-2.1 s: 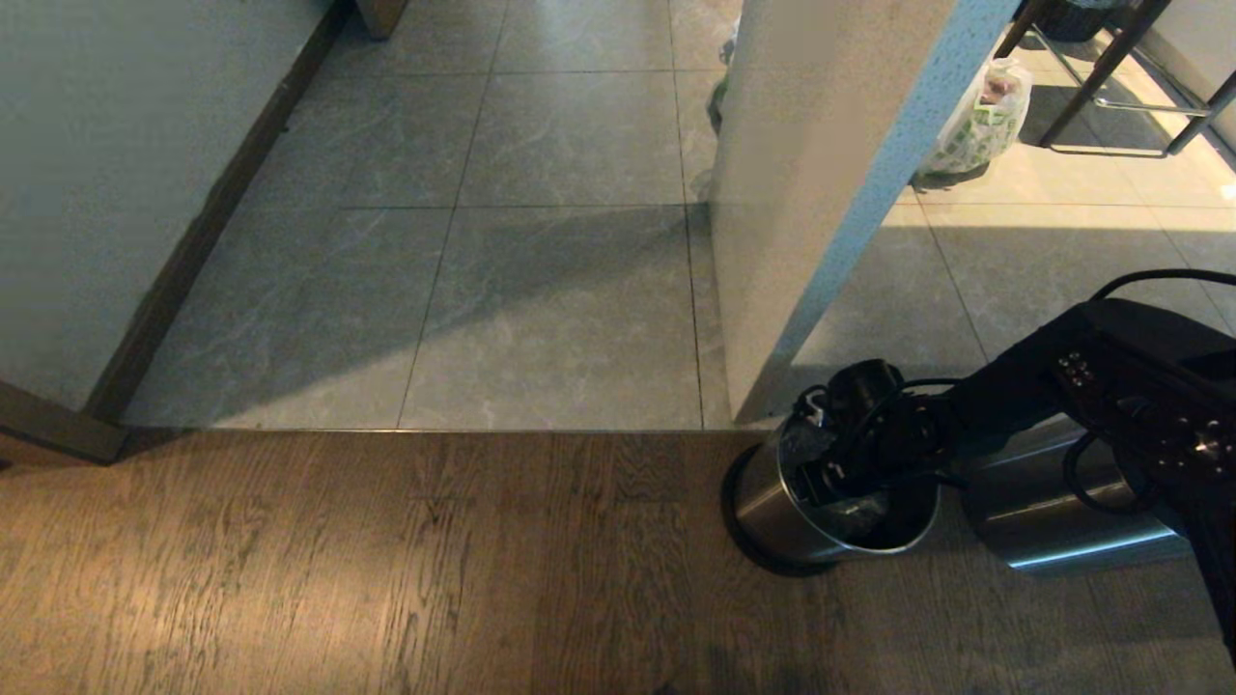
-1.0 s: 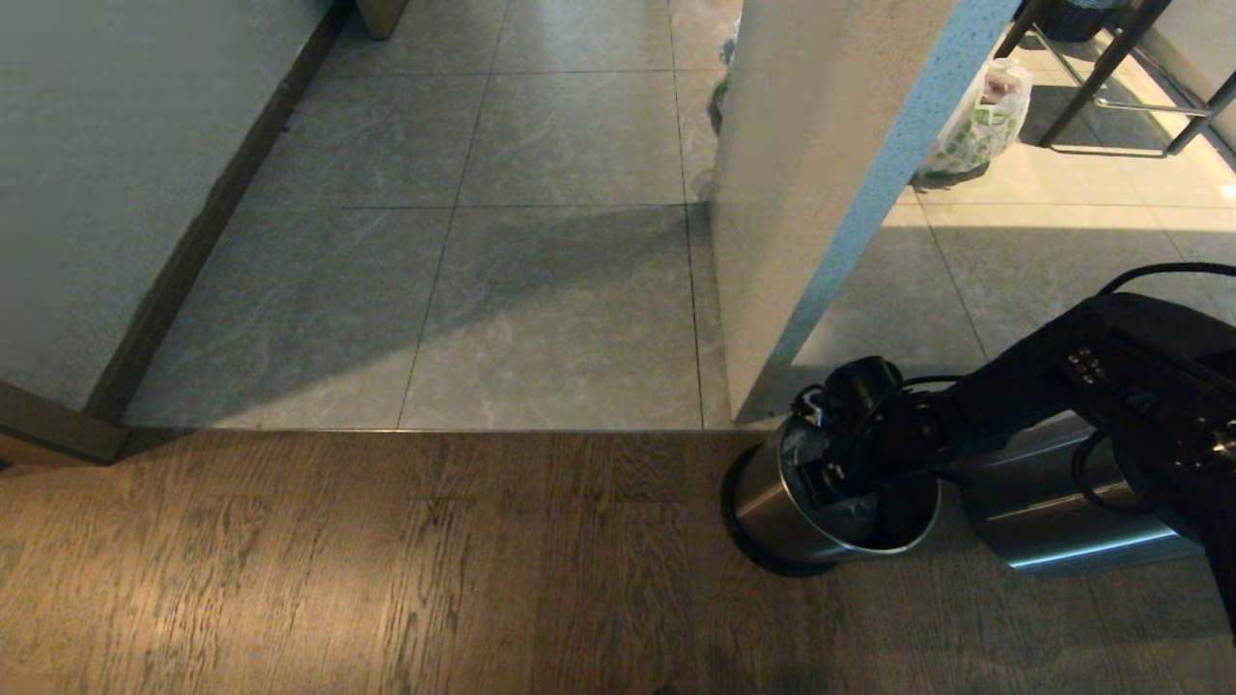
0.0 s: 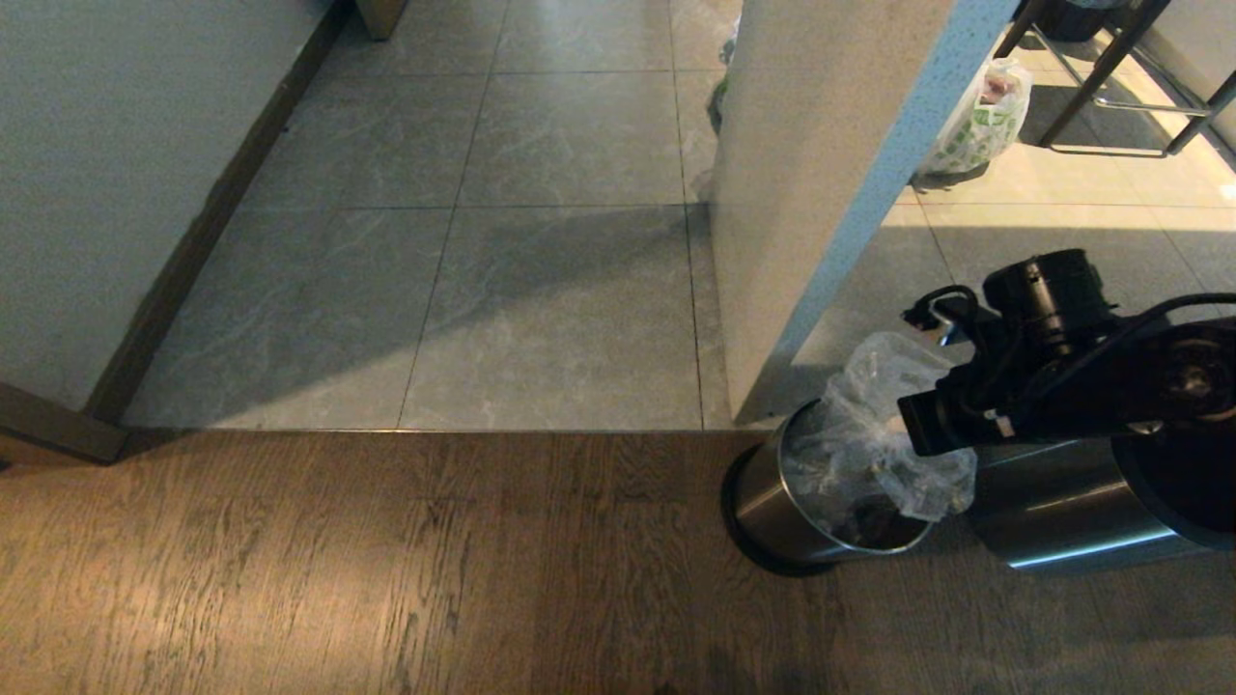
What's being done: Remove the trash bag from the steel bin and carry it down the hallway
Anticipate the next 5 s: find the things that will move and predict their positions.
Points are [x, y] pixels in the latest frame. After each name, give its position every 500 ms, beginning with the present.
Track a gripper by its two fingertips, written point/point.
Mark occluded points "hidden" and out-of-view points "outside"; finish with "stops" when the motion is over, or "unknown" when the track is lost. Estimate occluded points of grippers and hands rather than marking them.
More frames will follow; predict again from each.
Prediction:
clear plastic trash bag: [877, 444] [949, 422] [1037, 402] [1044, 423] [1050, 445] [1057, 460] [1065, 482] [1075, 518] [1086, 517] stops
robot's right gripper: [887, 423]/[889, 423] [981, 363]/[983, 363] [1141, 388]/[1144, 388] [1204, 480]/[1207, 479] [1155, 504]/[1157, 503] [1121, 491]/[1123, 490] [1189, 559]/[1191, 558] outside outside outside outside

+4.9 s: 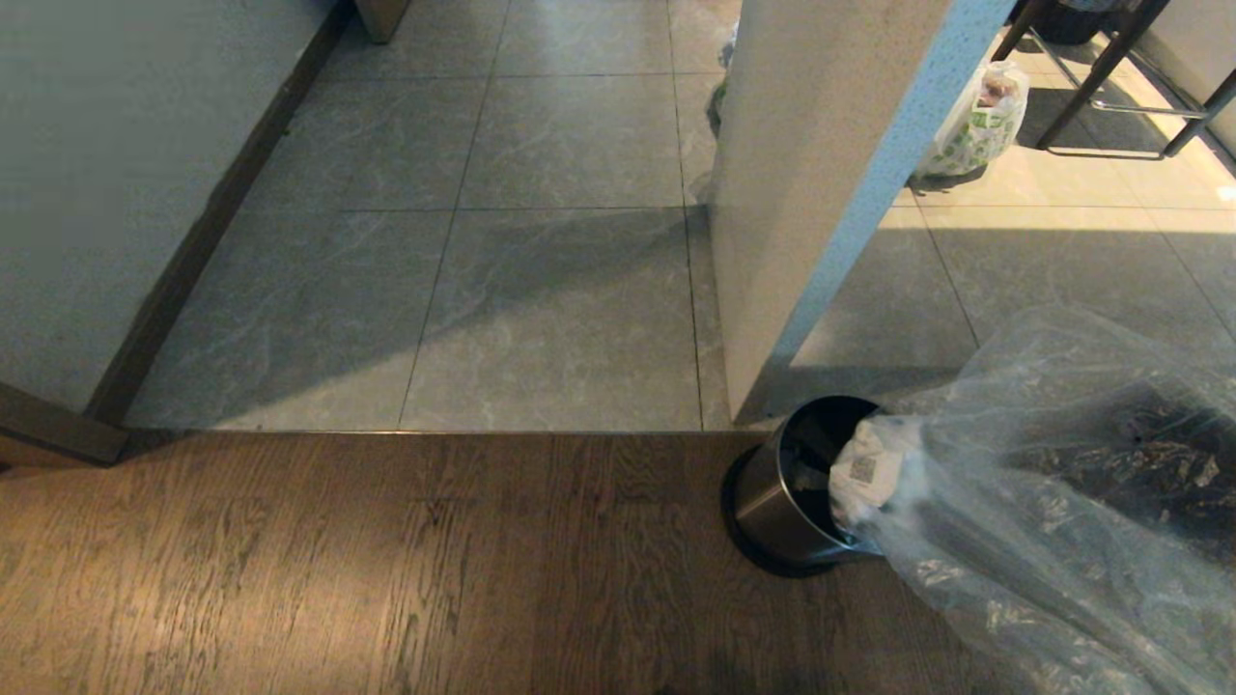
clear plastic trash bag: [1087, 508] [1087, 508] [1087, 521] [1086, 571] [1095, 622] [1081, 622] [1072, 627] [1116, 629] [1121, 626] [1118, 645] [1137, 656]

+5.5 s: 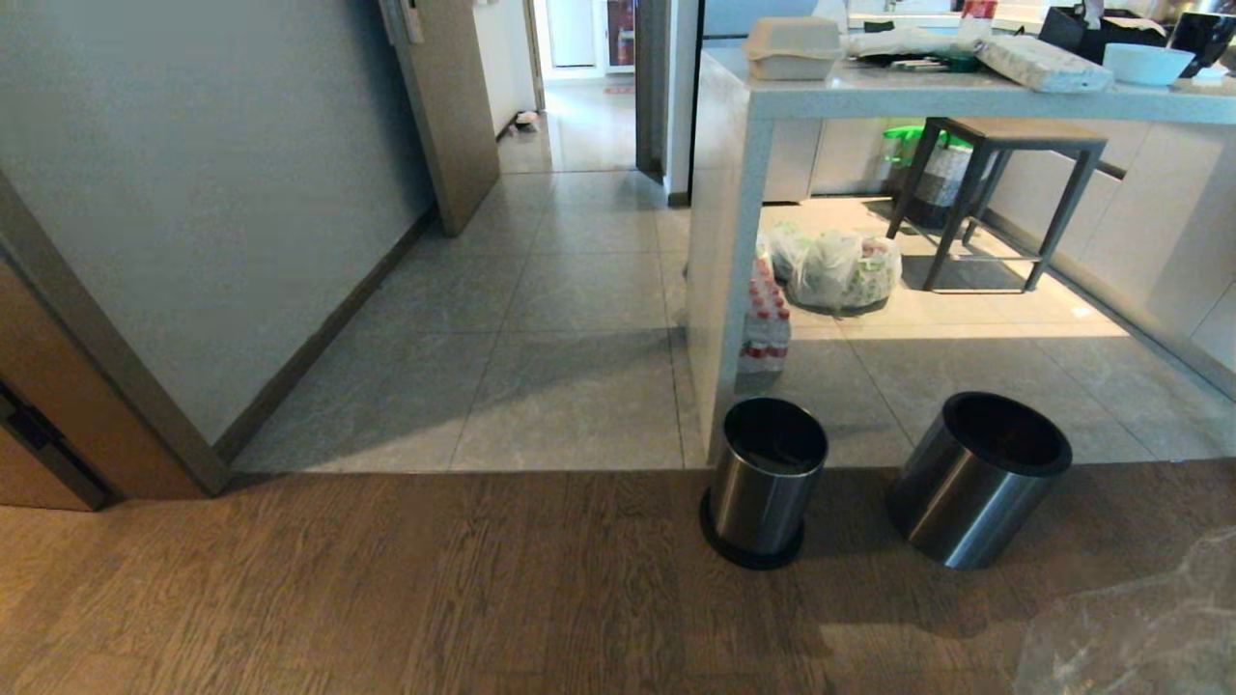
clear plastic trash bag: [1155, 666] [1155, 647] [1166, 660] [1180, 686] [1150, 661] [1129, 642] [1151, 649] [1186, 676] [1155, 676] [1139, 658] [1124, 641]

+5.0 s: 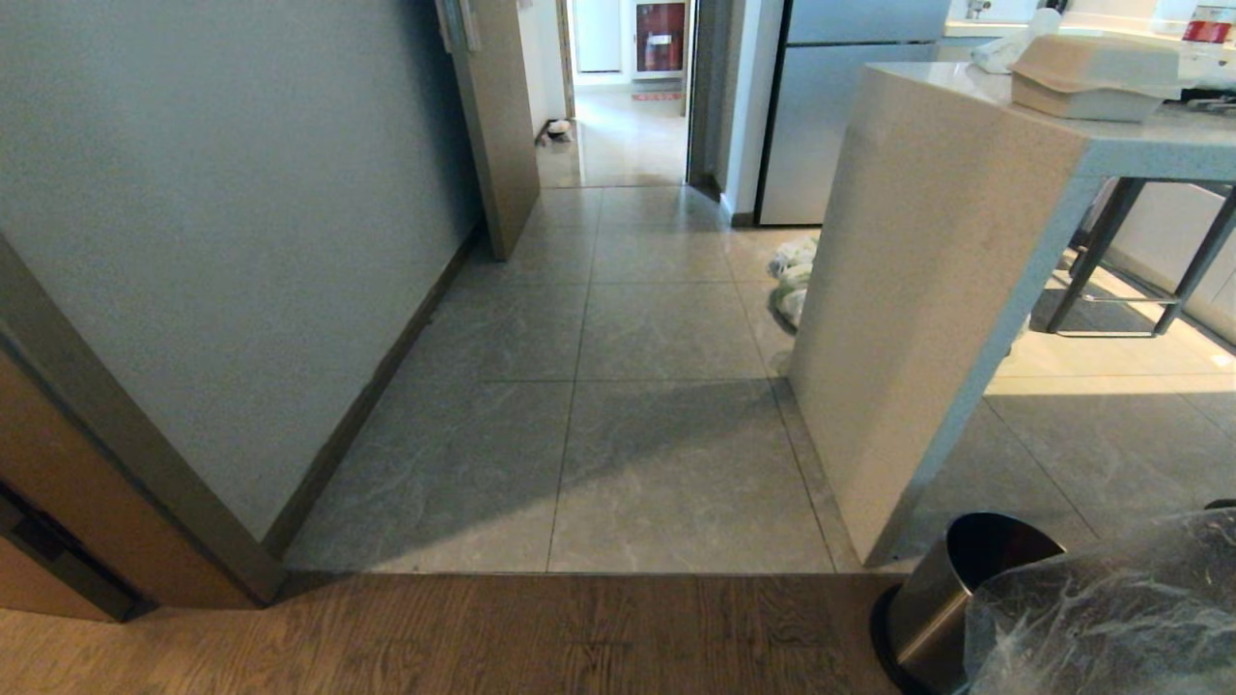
clear plastic trash bag: [1124, 641] [1172, 655] [1167, 674] [1164, 650] [1188, 666] [1163, 657] [1151, 649] [1153, 651] [1158, 651] [1130, 652] [1141, 647]

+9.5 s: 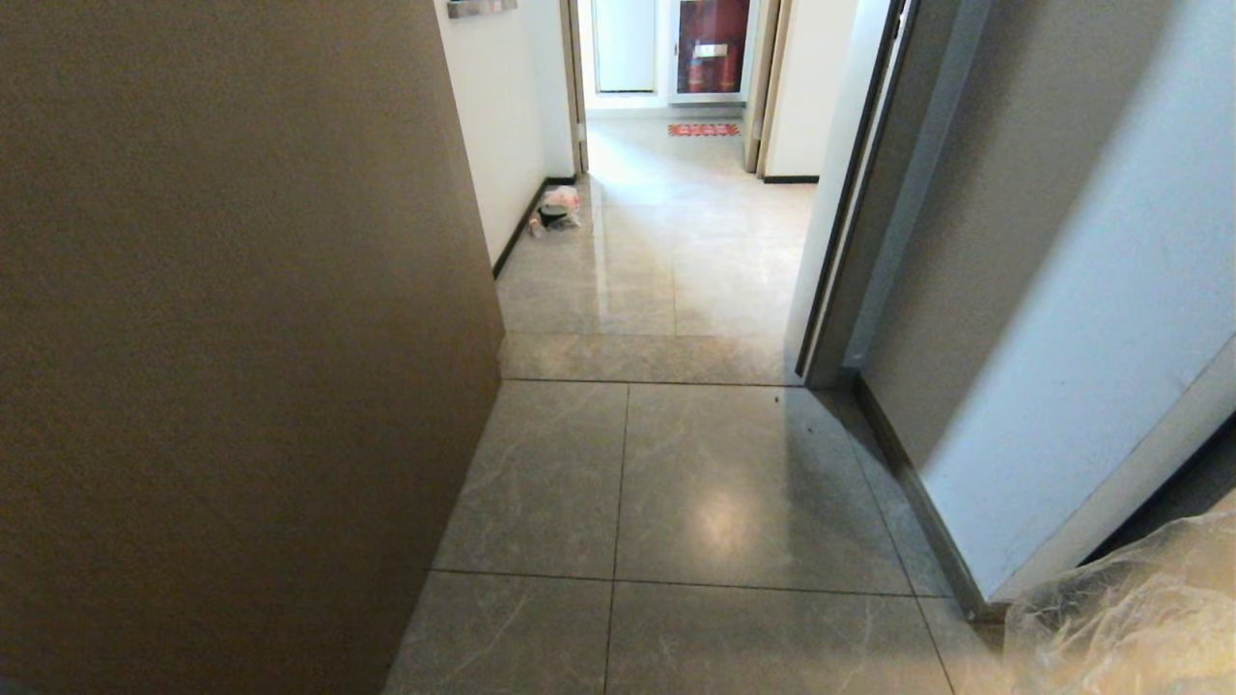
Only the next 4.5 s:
clear plastic trash bag: [1143, 633] [1132, 626] [1130, 625] [1124, 625] [1151, 636] [1189, 666] [1198, 678] [1177, 664] [1156, 650] [1147, 639]

